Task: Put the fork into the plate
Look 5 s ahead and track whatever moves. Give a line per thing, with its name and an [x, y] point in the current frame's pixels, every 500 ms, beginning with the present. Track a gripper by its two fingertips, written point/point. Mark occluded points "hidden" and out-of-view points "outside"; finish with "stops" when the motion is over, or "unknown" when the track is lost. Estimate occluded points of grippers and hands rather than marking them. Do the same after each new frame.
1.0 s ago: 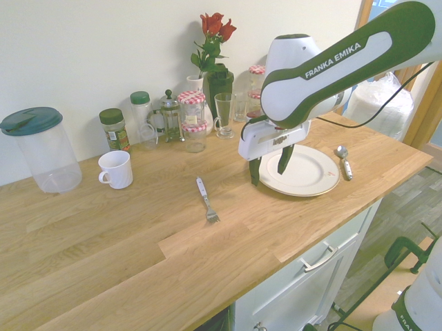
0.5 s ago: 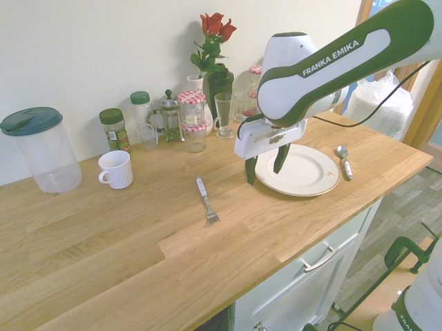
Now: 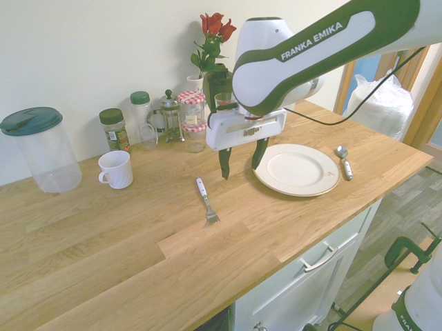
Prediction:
white-handled fork: [207, 201] [207, 201] [207, 201] [207, 201] [207, 201] [207, 201] [205, 201] [206, 192] [229, 182] [261, 173] [283, 175]
robot gripper: [226, 179]/[253, 169] [195, 192]/[226, 181] [188, 193]/[218, 183] [186, 194]/[217, 185] [186, 193]/[213, 186] [191, 193]/[206, 188] [194, 191]/[202, 189] [196, 181]/[203, 179] [219, 170]/[226, 169] [252, 161]/[259, 161] [274, 164]/[281, 165]

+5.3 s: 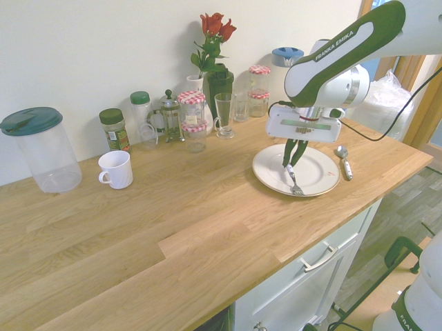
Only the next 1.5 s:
robot gripper: [285, 167]/[291, 168] [285, 165]/[296, 167] [286, 163]/[300, 165] [287, 161]/[304, 163]

